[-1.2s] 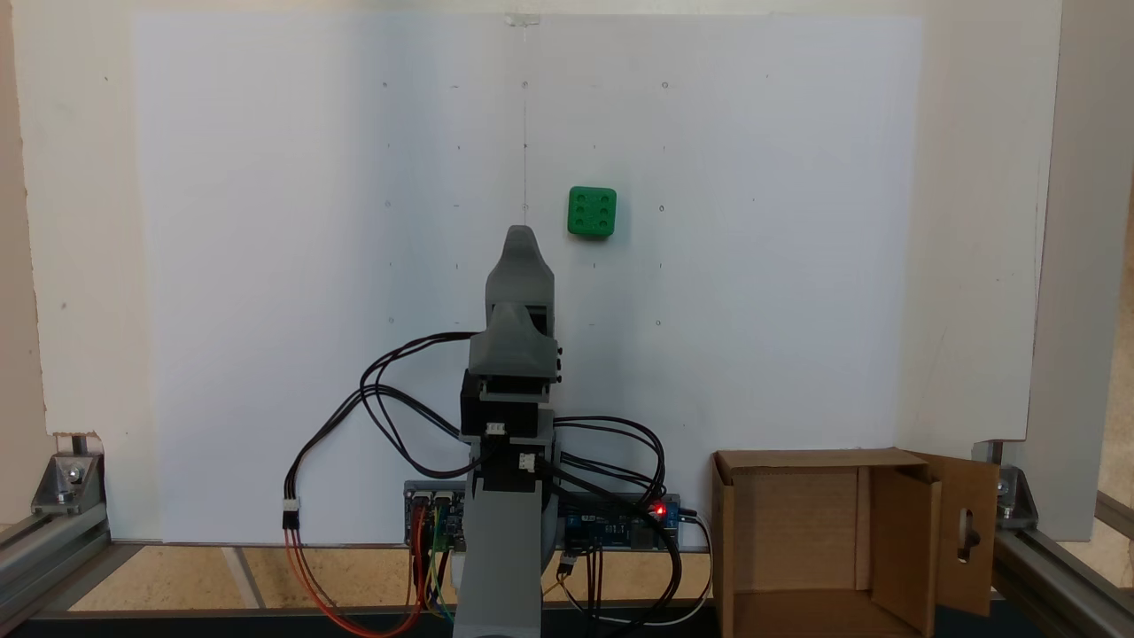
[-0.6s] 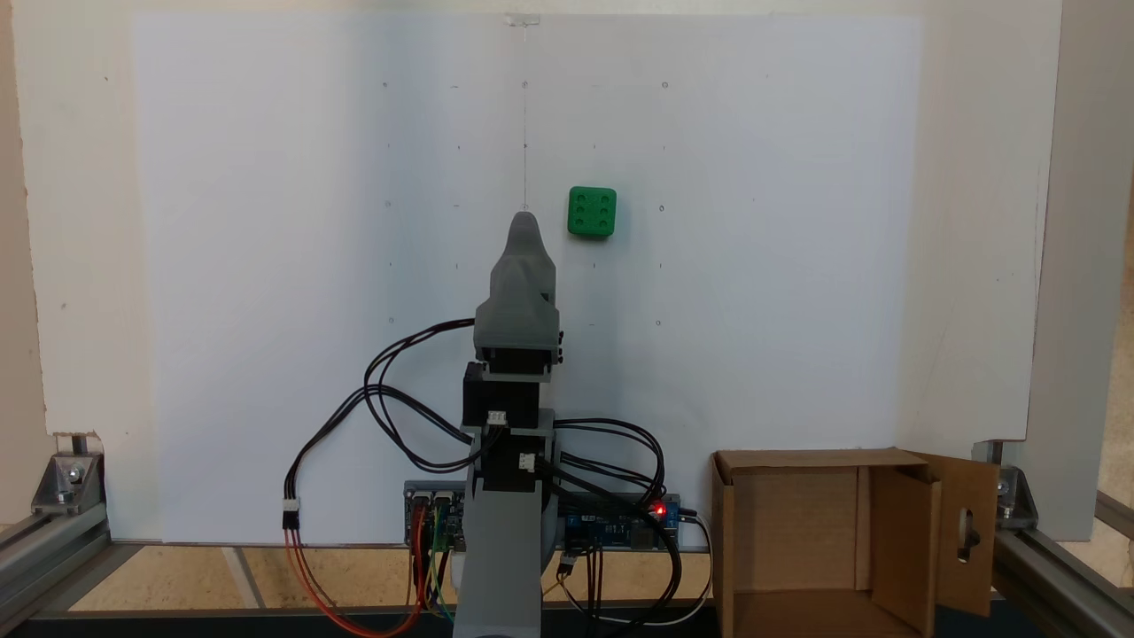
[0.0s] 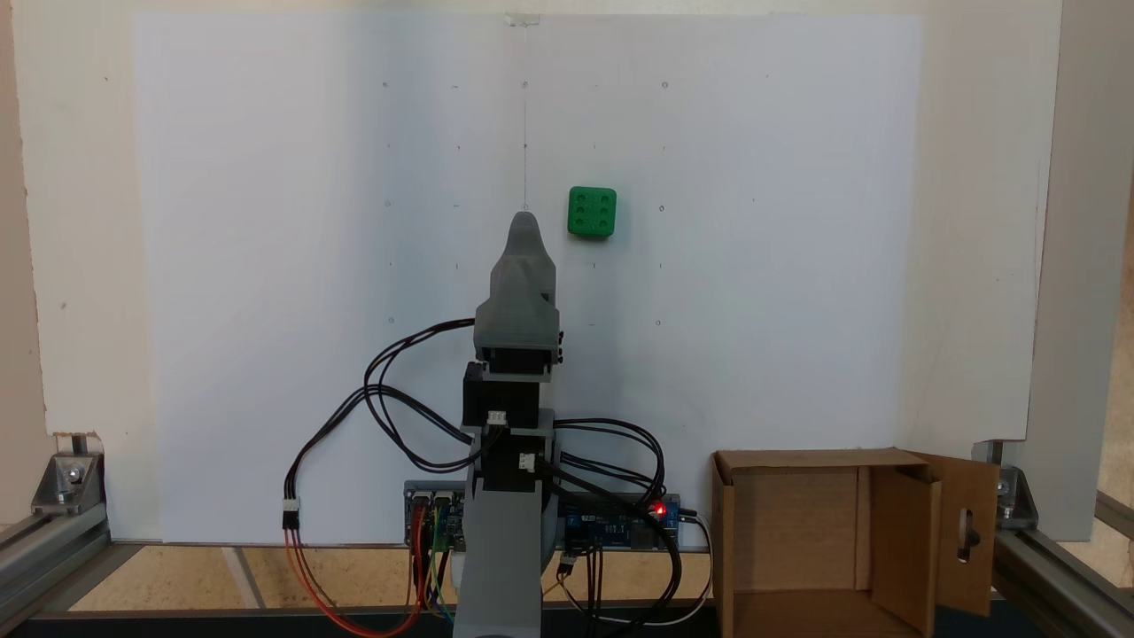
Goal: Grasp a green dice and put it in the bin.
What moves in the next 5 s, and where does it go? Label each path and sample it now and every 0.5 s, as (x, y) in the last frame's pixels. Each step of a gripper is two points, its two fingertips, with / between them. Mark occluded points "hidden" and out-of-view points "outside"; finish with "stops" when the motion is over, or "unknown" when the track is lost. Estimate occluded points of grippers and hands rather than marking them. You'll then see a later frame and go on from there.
gripper: (513, 271)/(520, 239) (510, 271)/(517, 239) (505, 182)/(513, 175) (526, 138)/(529, 174) (608, 168)/(591, 247) (561, 200)/(561, 281) (605, 150)/(597, 228) (601, 159)/(594, 236) (601, 153)/(592, 227) (596, 159)/(585, 233) (599, 150)/(587, 222)

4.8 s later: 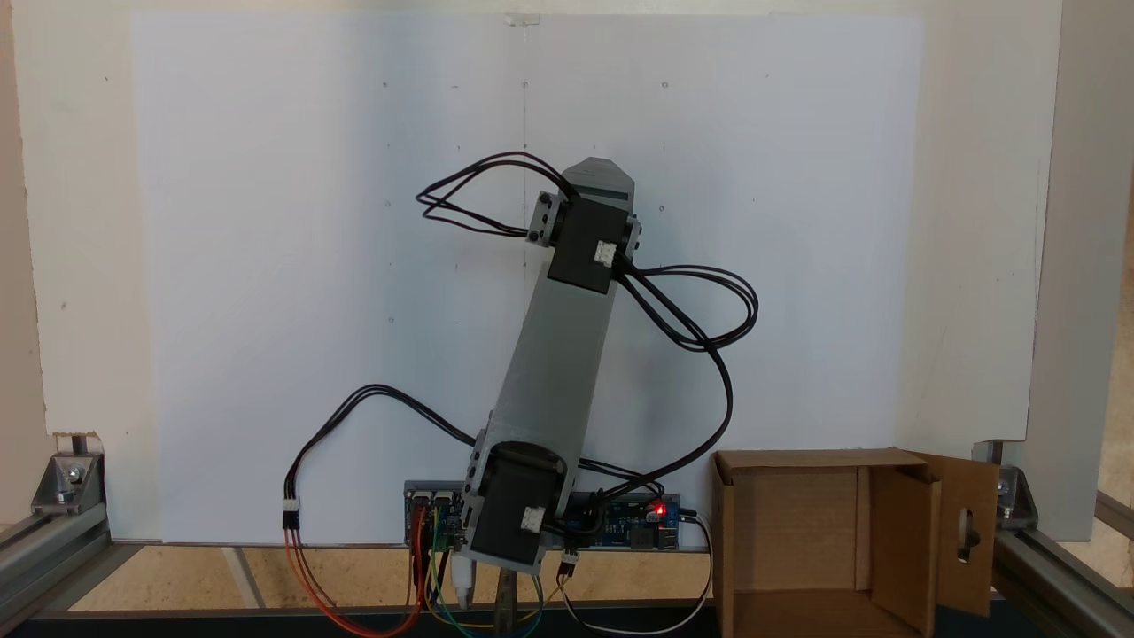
gripper: (598, 153)/(587, 226) (599, 151)/(588, 219) (599, 152)/(589, 215) (594, 177)/(589, 210) (613, 141)/(604, 182) (808, 346)/(772, 368) (899, 507)/(858, 513) (912, 515)/(837, 526) (891, 321)/(802, 350) (539, 155)/(527, 215) (560, 155)/(546, 194)

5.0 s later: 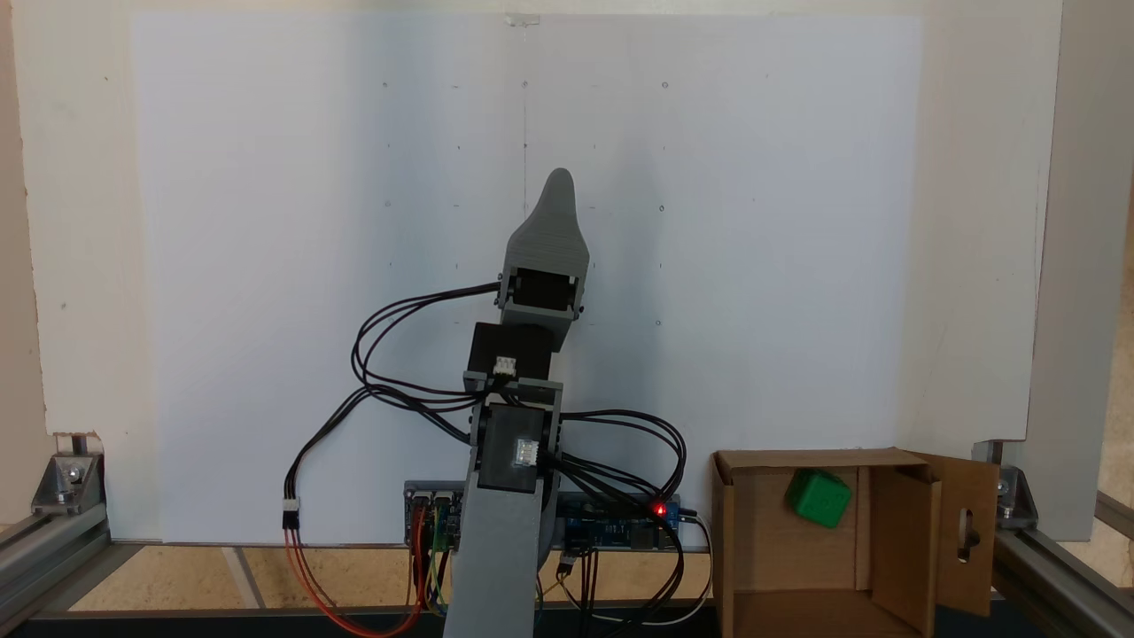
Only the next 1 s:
gripper: (560, 155)/(546, 194) (554, 192)/(544, 211) (546, 250)/(539, 227)

